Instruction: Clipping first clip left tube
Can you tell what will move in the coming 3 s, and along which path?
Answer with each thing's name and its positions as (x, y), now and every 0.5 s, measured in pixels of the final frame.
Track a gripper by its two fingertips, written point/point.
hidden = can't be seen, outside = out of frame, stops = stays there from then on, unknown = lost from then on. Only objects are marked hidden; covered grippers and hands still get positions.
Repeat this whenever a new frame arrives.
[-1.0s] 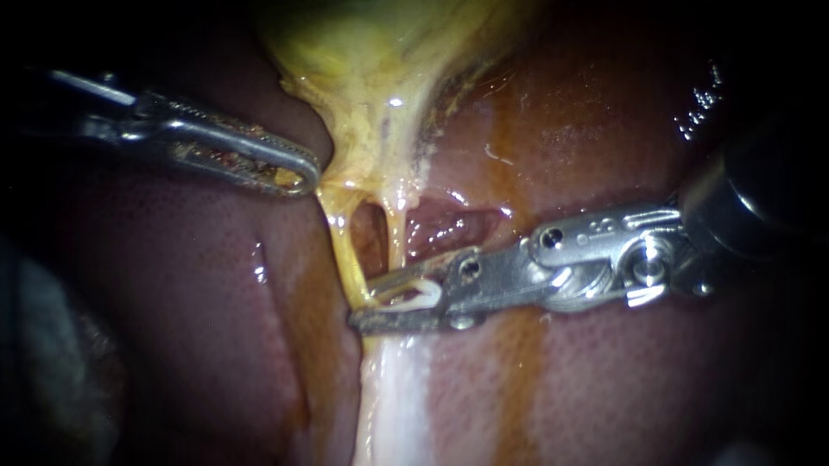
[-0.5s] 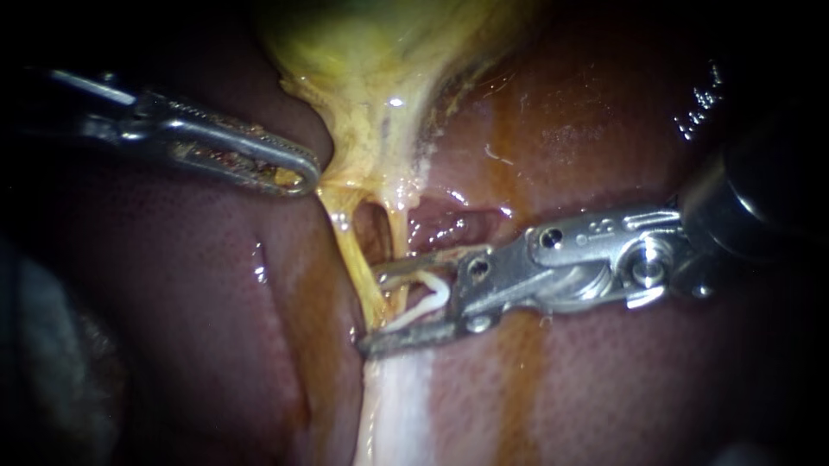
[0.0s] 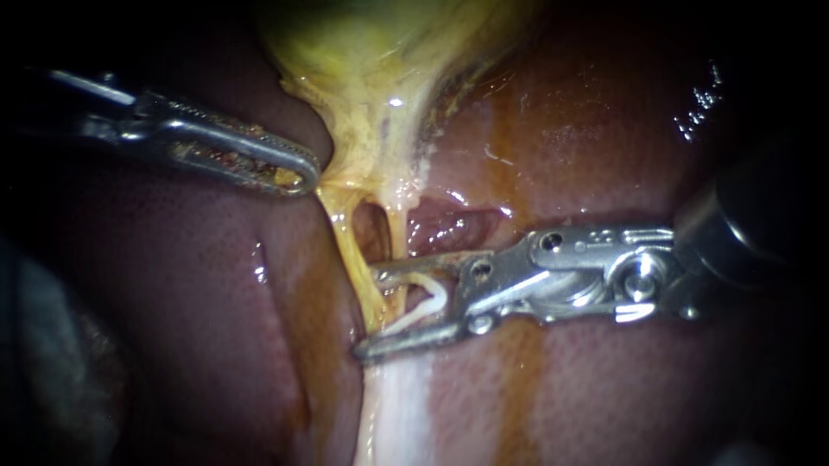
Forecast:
white surgical clip: (409, 304) (409, 321) (376, 318) (365, 330) (352, 337) (340, 338) (333, 329)
yellow tissue tube: (358, 268) (360, 273) (354, 269) (349, 274) (341, 275) (333, 275) (332, 273)
right gripper: (361, 272)/(355, 353) (363, 294)/(354, 371) (325, 298)/(323, 366) (313, 310)/(309, 381) (297, 321)/(293, 388) (281, 330)/(279, 382) (277, 331)/(275, 347)

